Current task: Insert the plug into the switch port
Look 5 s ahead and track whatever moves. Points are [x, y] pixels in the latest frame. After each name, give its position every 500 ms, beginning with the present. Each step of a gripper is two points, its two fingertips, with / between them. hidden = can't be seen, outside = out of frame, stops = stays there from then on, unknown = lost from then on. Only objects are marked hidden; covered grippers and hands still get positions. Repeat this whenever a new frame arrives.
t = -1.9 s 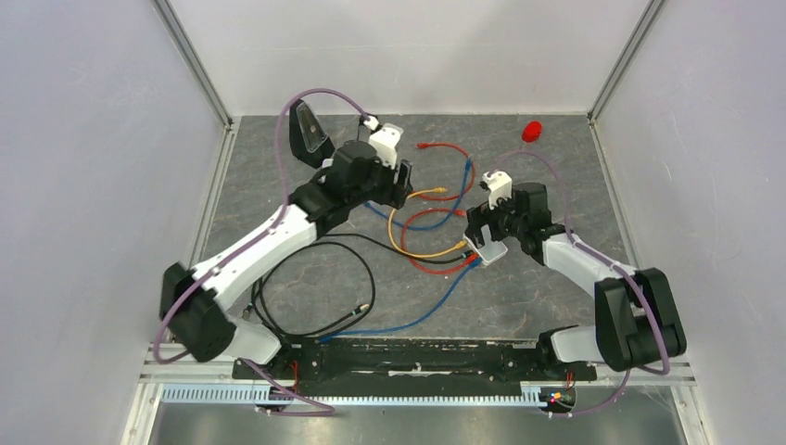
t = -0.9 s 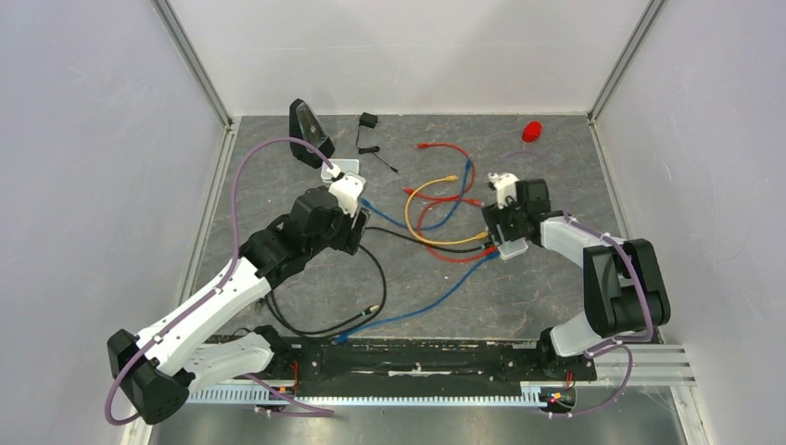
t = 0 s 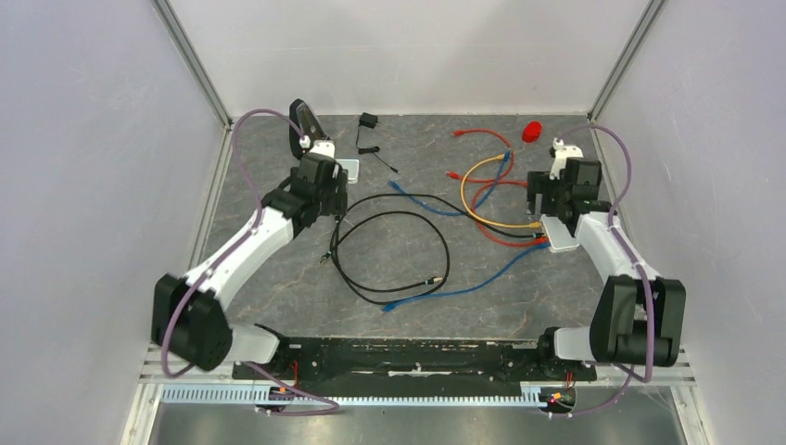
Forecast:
white network switch: [340, 171] [340, 171] [340, 171] [340, 171] hidden [338, 176] [336, 175] [333, 179] [322, 200] [313, 219] [312, 220]
robot's left gripper: [312, 201]/[340, 202] [355, 153]/[376, 159] [348, 154]/[368, 160] [341, 163]/[358, 169] [339, 193]/[351, 196] [346, 177]/[346, 177] [348, 149]/[348, 149] [337, 164]/[337, 164] [317, 190]/[317, 190] [298, 202]/[298, 202] [291, 183]/[319, 185]
robot's right gripper: [527, 203]/[559, 203] [480, 207]/[509, 198] [482, 199]/[512, 190] [483, 196]/[513, 188] [485, 196]/[516, 186] [486, 199]/[517, 188] [486, 200]/[517, 190] [485, 202]/[516, 192] [484, 202]/[515, 191] [483, 203]/[512, 192] [481, 199]/[502, 189]

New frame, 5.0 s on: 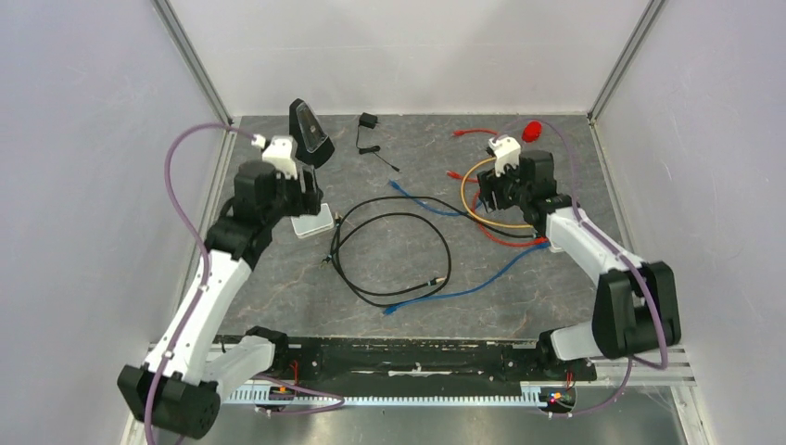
red ethernet cable: [486, 156] [486, 156] [486, 156] [486, 157] [483, 155] [468, 95] [500, 99] [442, 191] [392, 215] [376, 212] [375, 211]
robot's left gripper: [293, 190]/[320, 192] [313, 217]/[338, 217] [320, 218]/[344, 220] [321, 218]/[344, 220] [320, 218]/[344, 220] [300, 214]/[331, 213] [297, 214]/[324, 209] [279, 208]/[291, 200] [289, 209]/[297, 204] [294, 220]/[298, 217] [284, 224]/[288, 221]
robot's right gripper: [481, 196]/[501, 186] [460, 167]/[472, 154] [450, 176]/[460, 164] [452, 181]/[460, 171] [445, 172]/[446, 171] [450, 68]/[451, 67] [463, 93]/[463, 93] [412, 205]/[412, 205] [352, 238]/[353, 237] [333, 234]/[333, 233] [338, 235]/[339, 235]

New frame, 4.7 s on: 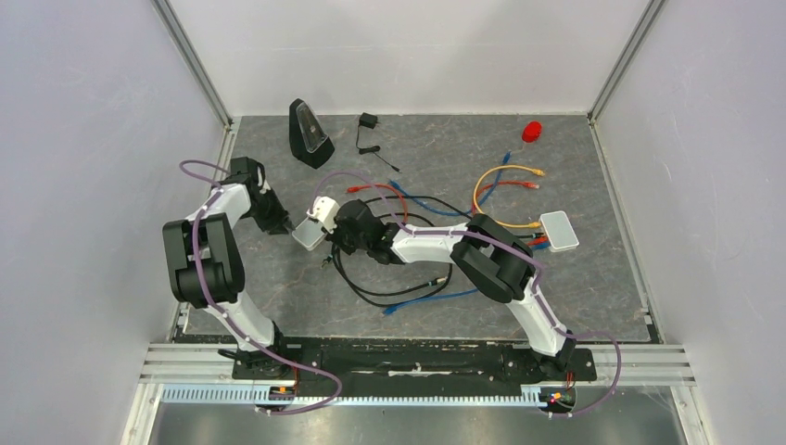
robot's left gripper: [288, 231]/[292, 228] [292, 216]/[296, 212] [301, 215]/[304, 213] [304, 215]/[306, 213] [308, 219]/[309, 217] [308, 222]/[310, 220] [306, 219]/[307, 217] [301, 219]/[303, 217] [302, 222]/[304, 220] stops
robot's right gripper: [335, 236]/[336, 235] [338, 231]/[338, 231] [340, 227]/[341, 226] [341, 226]/[341, 225] [344, 228]/[345, 227] [347, 230]/[347, 229] [361, 236]/[361, 235] [349, 227]/[349, 226] stops

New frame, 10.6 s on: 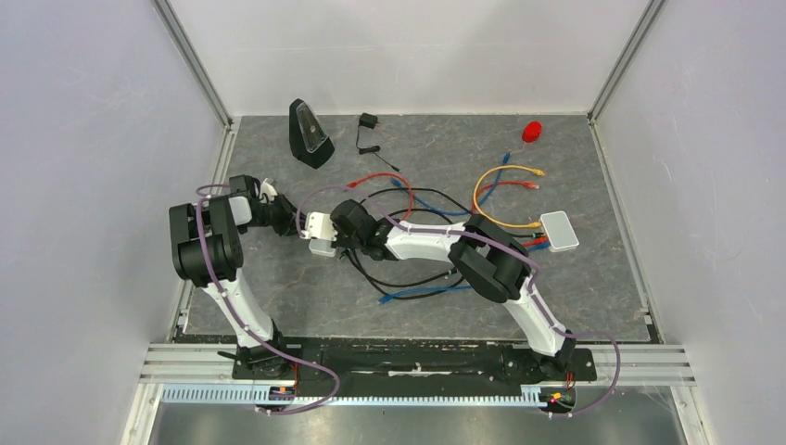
white network switch: [324, 237] [326, 234] [325, 235] [320, 239] [320, 251] [322, 258] [322, 258] [317, 254] [312, 245] stops
red ethernet cable: [377, 204] [377, 201] [375, 200] [374, 211] [382, 250] [387, 273] [387, 273] [385, 267] [380, 254] [378, 247] [378, 247]
robot's left gripper: [317, 225]/[318, 224] [317, 225]/[317, 224] [314, 225]/[315, 224] [314, 226]/[315, 225] [330, 239]/[331, 238] [308, 220]/[310, 218] [301, 219]/[302, 217] [300, 221]/[302, 220] [295, 228]/[296, 226] stops
robot's right gripper: [350, 229]/[350, 228] [348, 226]/[348, 226] [347, 227]/[347, 226] [343, 234]/[343, 233] [316, 240]/[316, 240] [338, 240]/[343, 228] [342, 273]/[351, 261] [340, 273]/[342, 270] [339, 242]/[339, 241] [334, 242]/[337, 235] [331, 250]/[336, 240]

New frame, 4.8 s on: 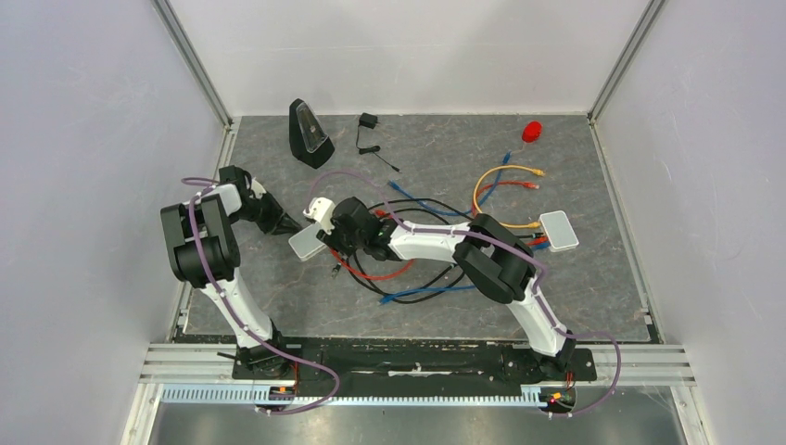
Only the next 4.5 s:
white network switch: [309, 241] [309, 241] [306, 237] [307, 234] [306, 224] [305, 217] [305, 218] hidden hidden [308, 220]
red ethernet cable: [378, 247] [378, 247] [375, 241] [367, 215] [365, 205] [364, 198] stops
long black coiled cable: [414, 247] [414, 247] [414, 245] [415, 236] stops
robot's left gripper: [298, 229]/[299, 227] [300, 228]/[301, 227] [301, 226]/[302, 225] [301, 221]/[301, 220] [300, 211]/[300, 211] [278, 212]/[280, 210] [328, 213]/[331, 212] [352, 251]/[355, 250] [349, 249]/[353, 248] [339, 230]/[343, 229]
robot's right gripper: [332, 246]/[337, 237] [333, 251]/[336, 246] [328, 245]/[332, 238] [331, 231]/[331, 230] [326, 222]/[326, 221] [332, 219]/[340, 205] [395, 227]/[411, 212] [429, 287]/[437, 277] [435, 289]/[445, 276] [434, 276]/[448, 261]

